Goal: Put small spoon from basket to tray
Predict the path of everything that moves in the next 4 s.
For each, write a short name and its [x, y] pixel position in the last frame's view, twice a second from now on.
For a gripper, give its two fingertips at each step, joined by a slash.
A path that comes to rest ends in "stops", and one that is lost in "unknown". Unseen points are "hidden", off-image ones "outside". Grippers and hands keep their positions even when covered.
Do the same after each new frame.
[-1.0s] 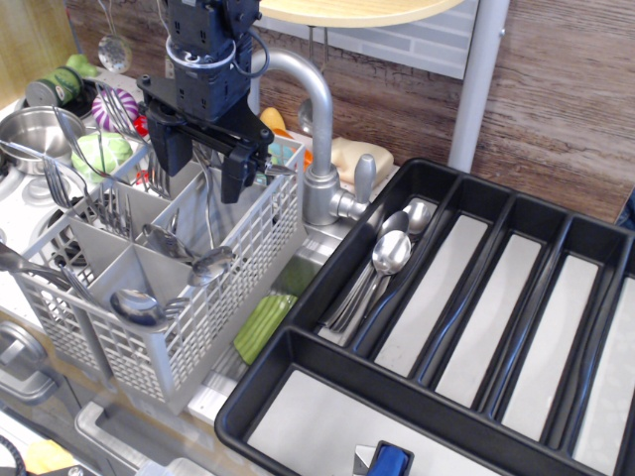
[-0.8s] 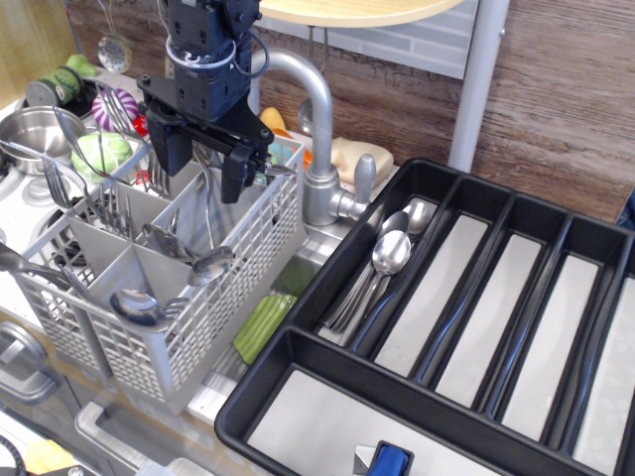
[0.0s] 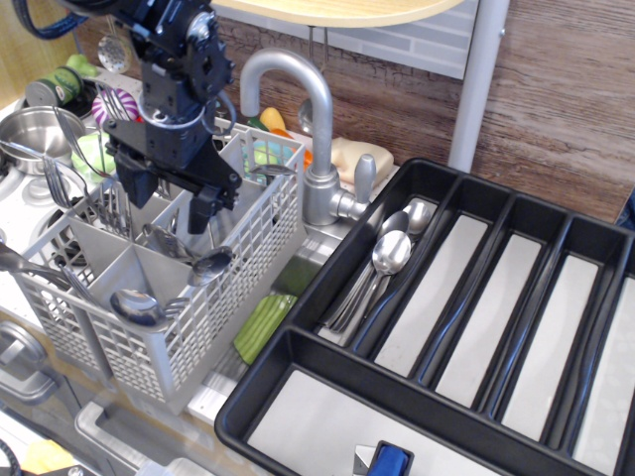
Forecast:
small metal spoon: [179, 270] [177, 270] [199, 201] [231, 171] [299, 156] [315, 187] [326, 228] [330, 254] [328, 270]
black robot gripper: [140, 205]/[196, 232] [146, 221]/[168, 230] [176, 145]/[190, 151] [218, 99]/[235, 107] [289, 71]/[308, 81] [303, 114]/[320, 124] [312, 162]/[327, 172] [316, 195]/[334, 207] [317, 218]/[340, 234]

